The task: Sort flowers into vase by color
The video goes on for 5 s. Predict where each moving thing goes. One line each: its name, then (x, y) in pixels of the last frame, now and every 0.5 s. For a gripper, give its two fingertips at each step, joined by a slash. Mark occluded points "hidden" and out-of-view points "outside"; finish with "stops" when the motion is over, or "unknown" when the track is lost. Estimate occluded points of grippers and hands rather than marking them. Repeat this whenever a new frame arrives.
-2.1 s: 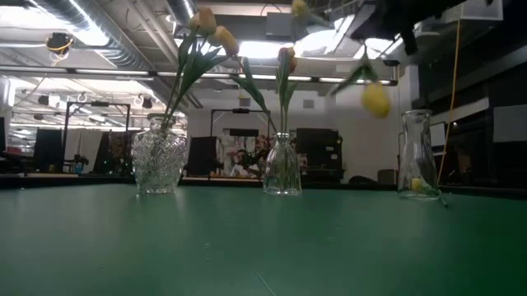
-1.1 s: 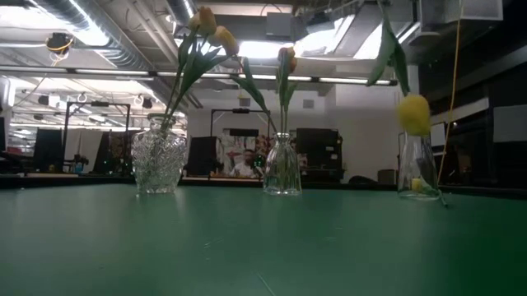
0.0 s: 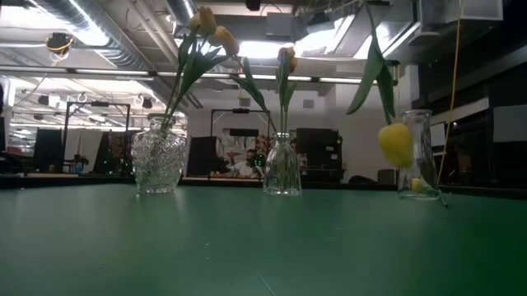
yellow tulip: (382, 100) (383, 112) (390, 118) (435, 97) (402, 194) (394, 195) stops
yellow tulip: hidden hidden hidden hidden (346, 3) (352, 7) (359, 12) (364, 17) (363, 27) (365, 32) (370, 46)
robot's left gripper: outside outside outside outside outside outside (362, 9)/(362, 9) (375, 35)/(375, 35) (380, 45)/(381, 45) (378, 48)/(378, 47) (389, 62)/(390, 61)

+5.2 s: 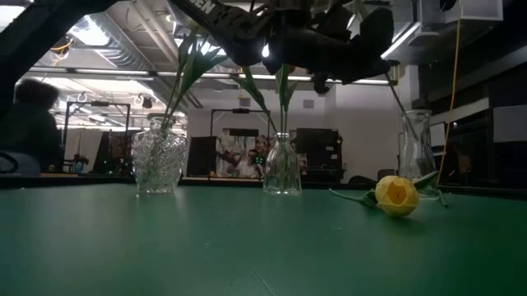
yellow tulip: (372, 51) (369, 61) (375, 72) (385, 79) stops
robot's left gripper: (388, 67)/(389, 66) (375, 80)/(385, 76) (379, 62)/(393, 57) (379, 77)/(392, 75) (379, 72)/(393, 70) (409, 33)/(428, 25) (428, 3)/outside outside outside outside outside
robot's right gripper: outside outside outside (409, 12)/(410, 20) (430, 61)/(437, 69) (437, 111)/(450, 114) (425, 130)/(439, 134) (428, 163)/(443, 164) (425, 178)/(440, 179) (423, 178)/(439, 179) (424, 192)/(437, 194)

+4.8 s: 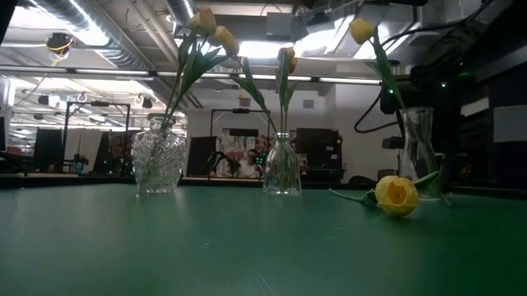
yellow tulip: (428, 190) (438, 193) (425, 182) (420, 119) (418, 72) (419, 50) (416, 30) (408, 24) (407, 33) (410, 60) (427, 69)
robot's left gripper: outside (422, 2)/outside (408, 7)/outside outside outside outside outside outside stops
robot's right gripper: (426, 192)/(442, 194) (430, 192)/(432, 192) (418, 180)/(419, 180) (404, 125)/(404, 125) (421, 48)/(421, 48) outside outside (403, 8)/(403, 9) (402, 17)/(401, 20) (406, 26)/(402, 37) (416, 15)/(412, 29)

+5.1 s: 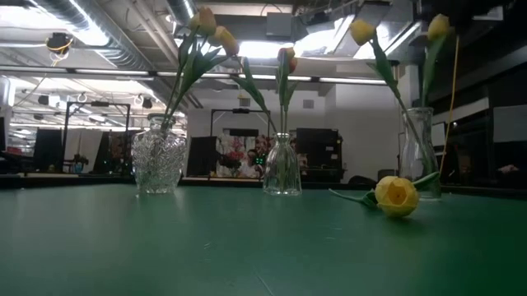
yellow tulip: (431, 70) (416, 88) (421, 87) stops
robot's right gripper: (421, 2)/(416, 17) outside outside outside outside outside outside outside outside outside (485, 23)/(468, 46)

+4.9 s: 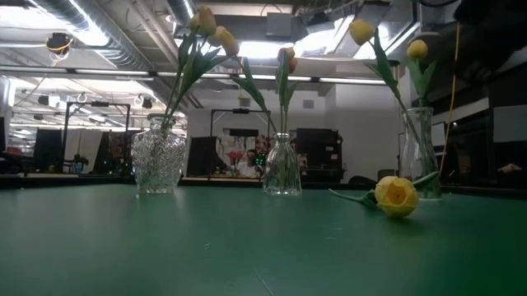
yellow tulip: (394, 195) (394, 195) (394, 195) (394, 195) (394, 195) (394, 195) (388, 194) (389, 193) (350, 163) (324, 45) hidden
robot's right gripper: (495, 21)/(478, 42) outside outside/(455, 13) (448, 38)/(399, 51) (407, 129)/(367, 119) (406, 177)/(367, 163) (398, 196)/(358, 181) (389, 209)/(374, 204) (369, 178)/(368, 178) outside outside

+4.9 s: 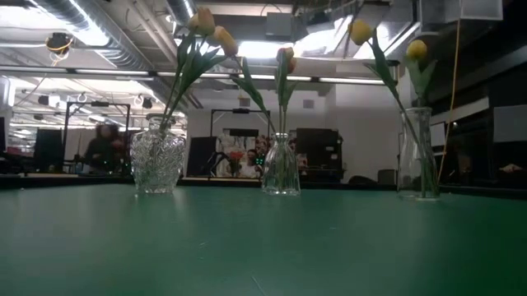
yellow tulip: hidden (414, 7) (418, 7) (422, 8) (426, 8) (427, 7) (427, 7) (429, 20) (429, 50) (426, 67) (428, 67)
robot's right gripper: outside outside outside outside outside outside outside outside (427, 15)/(426, 17) (428, 15)/(427, 27) outside/(431, 13)

